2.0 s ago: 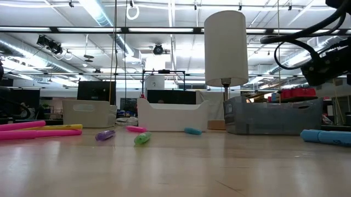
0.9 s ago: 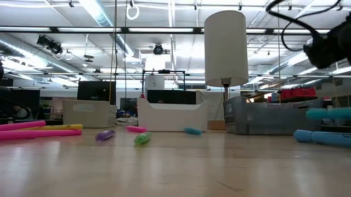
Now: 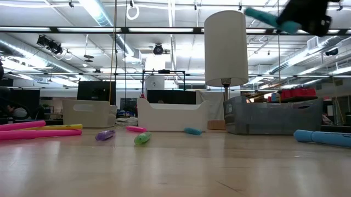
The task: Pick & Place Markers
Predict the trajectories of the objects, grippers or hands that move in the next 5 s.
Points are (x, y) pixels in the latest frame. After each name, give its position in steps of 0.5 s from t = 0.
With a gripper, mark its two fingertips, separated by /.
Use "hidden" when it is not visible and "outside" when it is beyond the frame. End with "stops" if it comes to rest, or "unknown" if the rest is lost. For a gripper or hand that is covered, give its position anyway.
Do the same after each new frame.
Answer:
robot's right gripper: (276, 23)/(276, 25) outside outside outside outside outside outside outside outside outside outside

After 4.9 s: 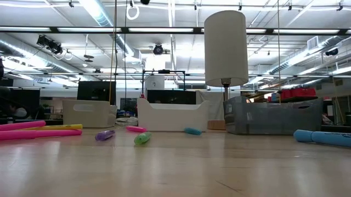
teal marker: hidden (120, 30) (103, 38) (92, 47) (94, 62) (88, 76) (94, 91) (97, 101) hidden hidden hidden
robot's left gripper: outside (147, 28)/(150, 23) (90, 49)/(95, 47) (94, 58)/(99, 56) (95, 70)/(99, 69) (89, 83)/(93, 83) (95, 95)/(99, 94) (97, 109)/(101, 109) (103, 114)/(106, 114) (101, 114)/(110, 114) (100, 114)/(113, 113)

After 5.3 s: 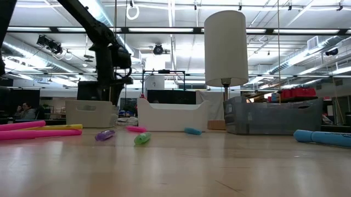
robot's left gripper: (104, 107)/(117, 105) (111, 75)/(122, 72) (111, 33)/(120, 28) (102, 4)/outside outside outside outside outside outside outside outside
robot's right gripper: outside outside outside outside outside outside outside outside outside outside outside/(327, 3)

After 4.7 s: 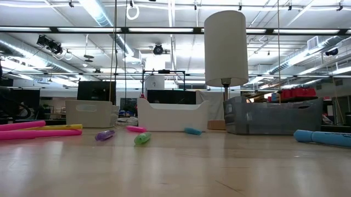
blue Sharpie marker: (335, 138) (335, 138) (335, 138) (335, 138) (334, 138) (329, 132) (307, 101) (271, 64) (233, 25) hidden hidden
robot's right gripper: outside (320, 10)/(337, 17) (336, 47)/outside outside outside outside (336, 115)/(339, 116) (259, 54)/(261, 55) (223, 27)/(224, 29) outside outside

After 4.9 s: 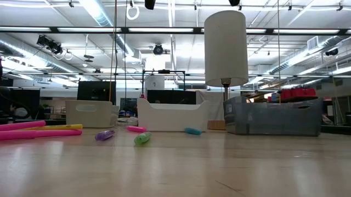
blue Sharpie marker: hidden hidden hidden hidden hidden hidden (161, 30) (133, 43) (94, 54) (90, 63) (89, 77)
robot's left gripper: outside outside outside outside outside outside (173, 33)/(177, 27) (142, 56)/(148, 52) (92, 70)/(99, 68) (95, 75)/(101, 74) (97, 86)/(102, 85)

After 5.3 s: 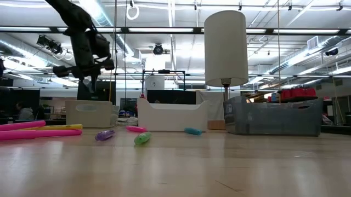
blue Sharpie marker: (89, 86) (88, 101) (89, 110) hidden hidden hidden hidden hidden hidden hidden hidden
robot's left gripper: (90, 93)/(94, 92) (89, 109)/(93, 108) (90, 116)/(94, 116) (91, 115)/(101, 114) (116, 86)/(124, 84) (140, 63)/(144, 57) (167, 33)/(168, 24) outside outside outside outside
robot's right gripper: outside outside outside outside outside outside outside outside outside (230, 10)/(238, 24) (285, 43)/(299, 51)

